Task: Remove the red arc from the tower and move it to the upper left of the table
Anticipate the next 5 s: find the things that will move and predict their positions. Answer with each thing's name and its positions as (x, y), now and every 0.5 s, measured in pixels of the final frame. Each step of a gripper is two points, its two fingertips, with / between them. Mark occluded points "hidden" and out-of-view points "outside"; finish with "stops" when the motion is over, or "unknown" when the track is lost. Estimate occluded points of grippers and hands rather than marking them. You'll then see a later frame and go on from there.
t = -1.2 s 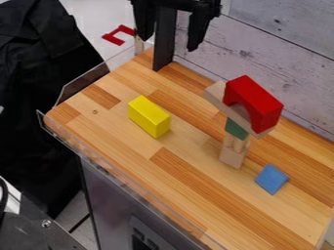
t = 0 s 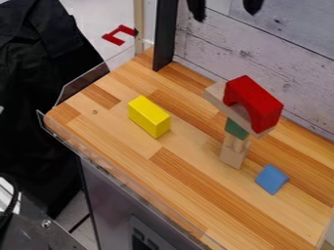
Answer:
red arch block: (253, 103) (253, 103) (253, 103) (253, 103) (253, 103) (254, 104) (248, 108) (240, 98) (208, 61) (150, 32) (141, 53)
black robot gripper: (199, 21)/(252, 14) (211, 54)/(261, 44) (222, 88)/(270, 74) (224, 93)/(270, 80) (225, 98)/(270, 86) (226, 103)/(270, 92) (229, 109)/(262, 101) (225, 98)/(253, 91) (193, 59)/(220, 51) (134, 30)/(158, 21) (128, 53)/(149, 44)

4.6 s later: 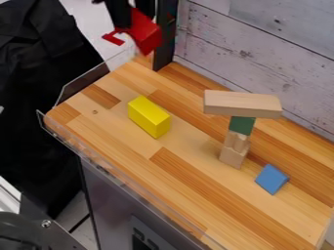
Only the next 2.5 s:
red arch block: (139, 30) (144, 56) (155, 71) (165, 84) (167, 90) (170, 96)
black robot gripper: (123, 29)/(147, 20) (131, 56)/(152, 47) (146, 71)/(164, 61) (157, 84)/(174, 74) (159, 91)/(177, 81) (160, 98)/(180, 87)

